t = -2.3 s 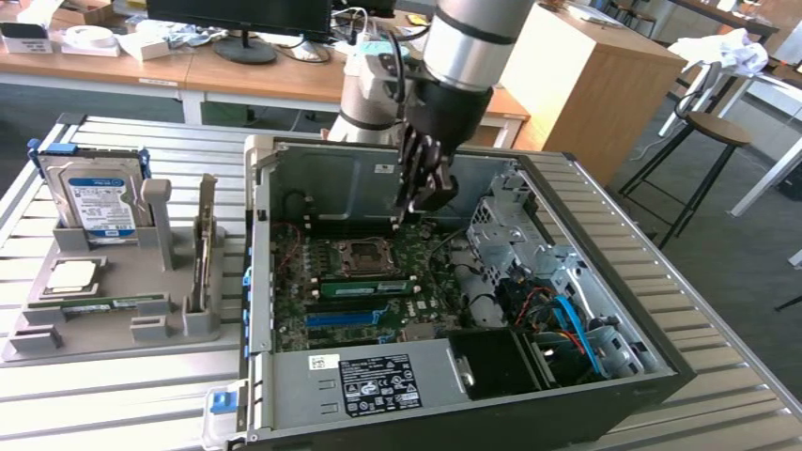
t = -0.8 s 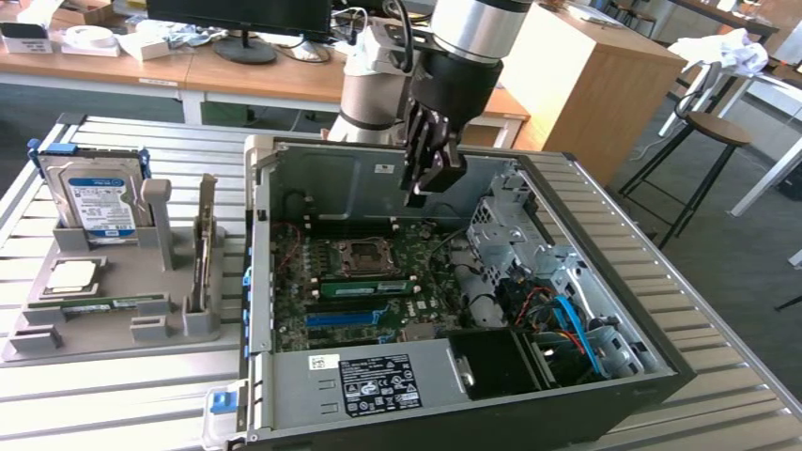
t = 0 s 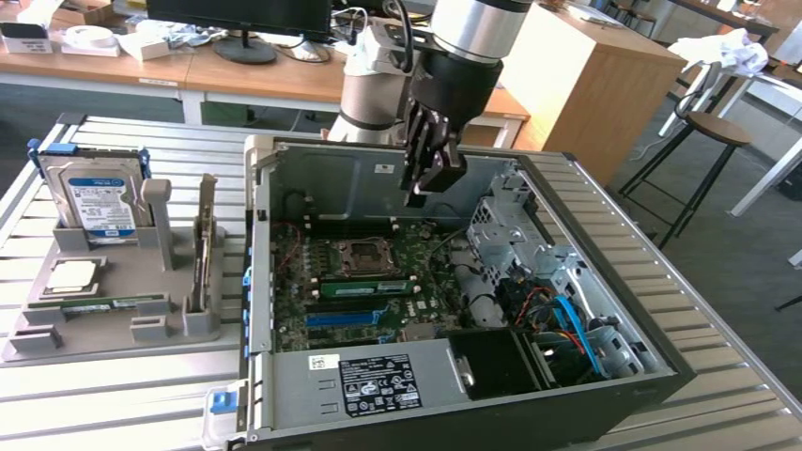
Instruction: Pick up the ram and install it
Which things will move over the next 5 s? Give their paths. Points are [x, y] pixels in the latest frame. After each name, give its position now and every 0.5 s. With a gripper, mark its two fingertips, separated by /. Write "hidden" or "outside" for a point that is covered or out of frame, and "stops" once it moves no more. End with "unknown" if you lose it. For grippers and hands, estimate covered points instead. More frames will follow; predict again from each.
gripper: [407, 190]/[412, 205] [407, 192]/[411, 203] [409, 197]/[409, 198] [413, 197]/[413, 197] [421, 198]/[421, 198] [427, 198]/[427, 198] [432, 198]/[432, 198] stops

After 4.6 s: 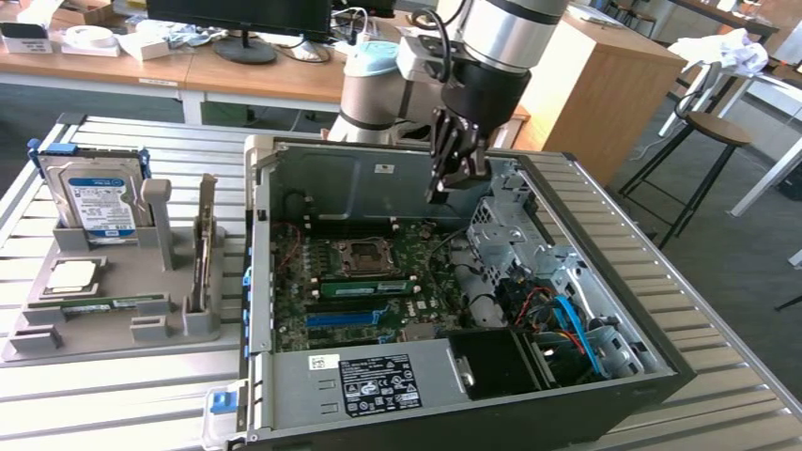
gripper: [433, 201]/[433, 201] [432, 204]/[432, 204] [431, 206]/[431, 206] [430, 209]/[430, 209] [429, 212]/[429, 212] [428, 215]/[428, 215] [428, 217]/[428, 217] [427, 219]/[427, 219] [426, 222]/[426, 222] stops

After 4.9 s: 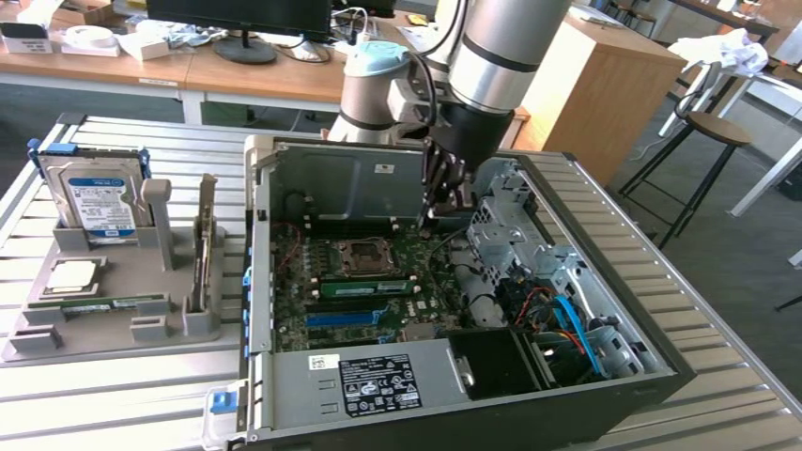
gripper: [425, 225]/[425, 225] [424, 228]/[424, 228] [423, 231]/[423, 231] [422, 234]/[422, 234] [421, 236]/[421, 237] [420, 239]/[420, 239] [419, 241]/[419, 241] [418, 243]/[418, 243] [418, 246]/[418, 246] stops

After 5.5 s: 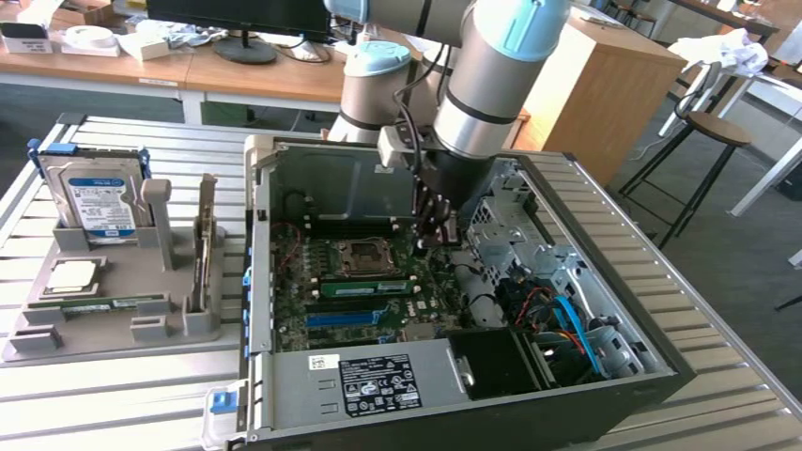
gripper: [415, 253]/[415, 253] [414, 256]/[414, 256] [413, 258]/[413, 258] [412, 261]/[412, 261] [412, 263]/[412, 263] [411, 265]/[411, 265] stops

